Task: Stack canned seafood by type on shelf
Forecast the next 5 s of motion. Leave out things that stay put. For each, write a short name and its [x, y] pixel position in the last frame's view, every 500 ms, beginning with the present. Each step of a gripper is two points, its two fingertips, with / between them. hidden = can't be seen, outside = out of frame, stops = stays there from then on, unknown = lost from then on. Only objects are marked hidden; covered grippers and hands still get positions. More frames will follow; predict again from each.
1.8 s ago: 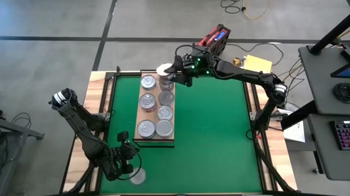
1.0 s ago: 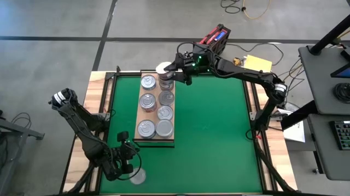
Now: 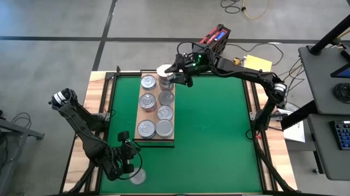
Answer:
robot's left gripper: [140, 149]/[140, 149] [140, 150]/[140, 150] [138, 155]/[138, 155] [127, 169]/[127, 169] [110, 183]/[110, 183] outside [131, 194]/[131, 194] [136, 189]/[136, 189] [135, 182]/[135, 182] [131, 170]/[131, 170] [131, 168]/[133, 170]
robot's right gripper: [165, 73]/[170, 81] [165, 72]/[170, 81] [186, 111]/[190, 110] [198, 127]/[205, 119] [197, 132]/[202, 119] [198, 133]/[201, 118] [194, 123]/[199, 109] stops

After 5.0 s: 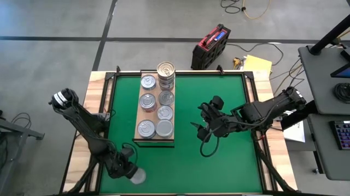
silver can: [137, 175] [137, 175] [140, 177] [143, 178] [145, 179] [145, 179] [145, 179] [145, 179] [145, 175] stops
robot's left gripper: [131, 168]/[133, 170] [132, 169]/[135, 173] [135, 171]/[136, 173] [138, 173]/[138, 173] [139, 174]/[139, 174] [143, 179]/[143, 179] [142, 175]/[142, 175] [144, 178]/[144, 178] [144, 171]/[144, 171] [144, 173]/[144, 173] [145, 178]/[145, 178]
robot's right gripper: [192, 122]/[198, 108] [191, 123]/[197, 109] [191, 123]/[197, 109] [191, 122]/[197, 108] [191, 128]/[198, 116] [191, 149]/[196, 138] [186, 159]/[188, 154] [189, 162]/[189, 161] [190, 162]/[190, 161] [192, 162]/[192, 162] [184, 166]/[184, 166]

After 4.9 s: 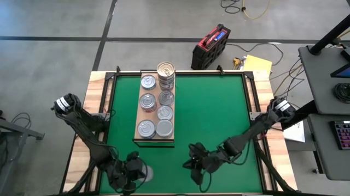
silver can: [144, 173] [144, 173] [144, 173] [144, 173] [144, 173] [144, 173] [144, 173] [146, 173] [149, 173] [152, 172] [153, 172]
robot's left gripper: [145, 177]/[145, 177] [144, 181]/[144, 181] [135, 178]/[135, 178] [144, 184]/[144, 184] [142, 181]/[142, 181] [137, 173]/[137, 173] [138, 178]/[138, 178] [137, 173]/[137, 173] [143, 178]/[143, 178] [145, 179]/[145, 179] [145, 191]/[145, 191]
robot's right gripper: [183, 166]/[183, 166] [185, 168]/[185, 167] [177, 163]/[177, 163] [164, 171]/[164, 171] [159, 175]/[159, 175] [154, 171]/[155, 171] [154, 169]/[154, 169] [165, 169]/[166, 169] [177, 169]/[177, 169] [163, 174]/[163, 174] [162, 169]/[162, 169]

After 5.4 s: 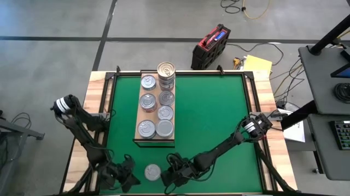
robot's left gripper: [141, 184]/[141, 184] [142, 175]/[143, 176] [144, 173]/[147, 175] [145, 174]/[149, 177] [143, 176]/[147, 179] [149, 175]/[149, 175] [147, 176]/[147, 176] [146, 177]/[146, 177] [145, 175]/[145, 175] [145, 178]/[145, 178] [145, 178]/[145, 178]
robot's right gripper: [166, 172]/[166, 172] [167, 171]/[167, 171] [165, 172]/[165, 172] [165, 172]/[165, 171] [165, 173]/[165, 173] [165, 173]/[165, 173] [164, 174]/[166, 173] [159, 174]/[165, 170] stops

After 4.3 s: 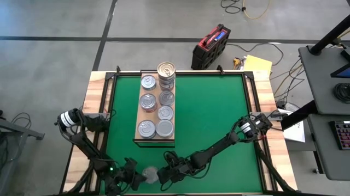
silver can: [151, 174] [151, 174] [151, 174] [151, 173] [152, 170] [153, 169] [156, 172] [156, 166] [159, 140] [179, 112] [187, 101]
robot's left gripper: [145, 178]/[145, 178] [145, 178]/[145, 178] [145, 178]/[145, 178] [145, 176]/[145, 176] [147, 173]/[147, 173] [147, 173]/[147, 173] [144, 180]/[144, 180] [143, 181]/[143, 181] [143, 180]/[143, 180] [145, 163]/[145, 163] [150, 148]/[150, 148]
robot's right gripper: [158, 174]/[165, 169] [156, 174]/[163, 169] [154, 176]/[161, 171] [153, 176]/[159, 171] [151, 175]/[156, 170] [153, 172]/[156, 170] [158, 174]/[161, 172] [159, 172]/[161, 169] [160, 149]/[159, 147] [178, 112]/[176, 113] [192, 102]/[192, 103]

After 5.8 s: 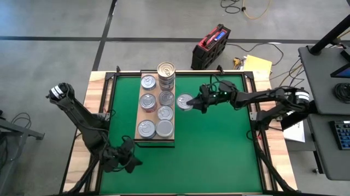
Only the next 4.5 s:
silver can: [185, 102] [175, 102] [173, 106] [172, 108] [169, 109] [166, 109] [166, 110] [164, 110] stops
robot's left gripper: [142, 163]/[142, 163] [131, 174]/[131, 174] [133, 169]/[133, 169] [133, 167]/[133, 167] [134, 165]/[134, 165] [134, 165]/[134, 165] [135, 165]/[135, 165] stops
robot's right gripper: [187, 103]/[187, 105] [176, 102]/[177, 104] [175, 108]/[177, 108] [173, 110]/[175, 111] [171, 111]/[173, 111] [166, 110]/[169, 110] stops

